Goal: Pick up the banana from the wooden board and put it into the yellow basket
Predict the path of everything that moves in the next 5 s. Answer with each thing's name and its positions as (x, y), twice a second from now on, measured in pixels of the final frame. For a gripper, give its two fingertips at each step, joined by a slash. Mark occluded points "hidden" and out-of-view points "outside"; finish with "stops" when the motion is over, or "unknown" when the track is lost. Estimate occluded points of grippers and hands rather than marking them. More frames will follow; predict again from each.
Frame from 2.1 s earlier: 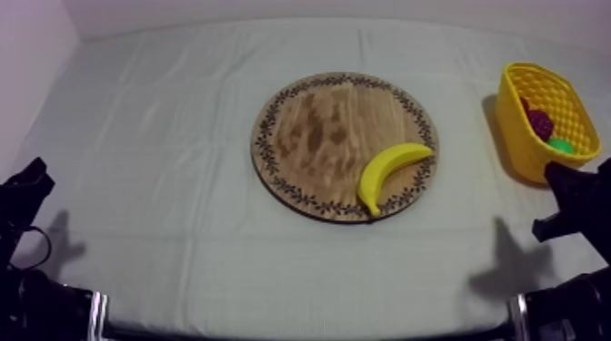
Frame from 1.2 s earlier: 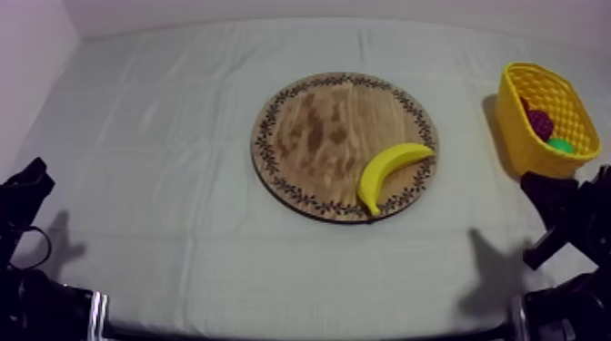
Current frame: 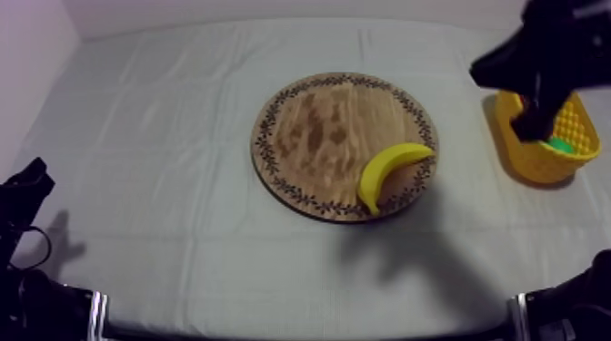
yellow banana: (387, 170) (387, 170) (387, 170) (387, 170) (387, 170) (387, 170) (387, 170) (387, 170) (386, 171) (384, 146) (381, 104)
robot's right gripper: (480, 70)/(480, 69) (434, 7)/(434, 6) (448, 16)/(448, 15) (458, 38)/(449, 16) (459, 81)/(426, 2) (432, 152)/(401, 87) (406, 178)/(381, 123) (392, 182)/(375, 135) (383, 179)/(376, 157) (380, 163)/(374, 142) (383, 104)/(375, 79)

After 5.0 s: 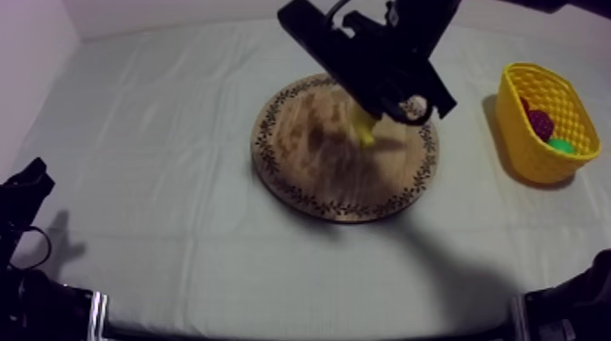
yellow banana: (381, 104) (394, 55) (445, 38) (534, 30) (573, 53) (564, 90) (547, 117) (544, 120) stops
robot's right gripper: (383, 104)/(375, 79) (392, 56)/(385, 28) (437, 41)/(442, 18) (524, 25)/(537, 14) (567, 45)/(583, 40) (559, 89)/(575, 84) (541, 108)/(575, 99) (554, 90)/(585, 83) (568, 81)/(583, 77) (571, 105)/(572, 104) (547, 150)/(547, 150)

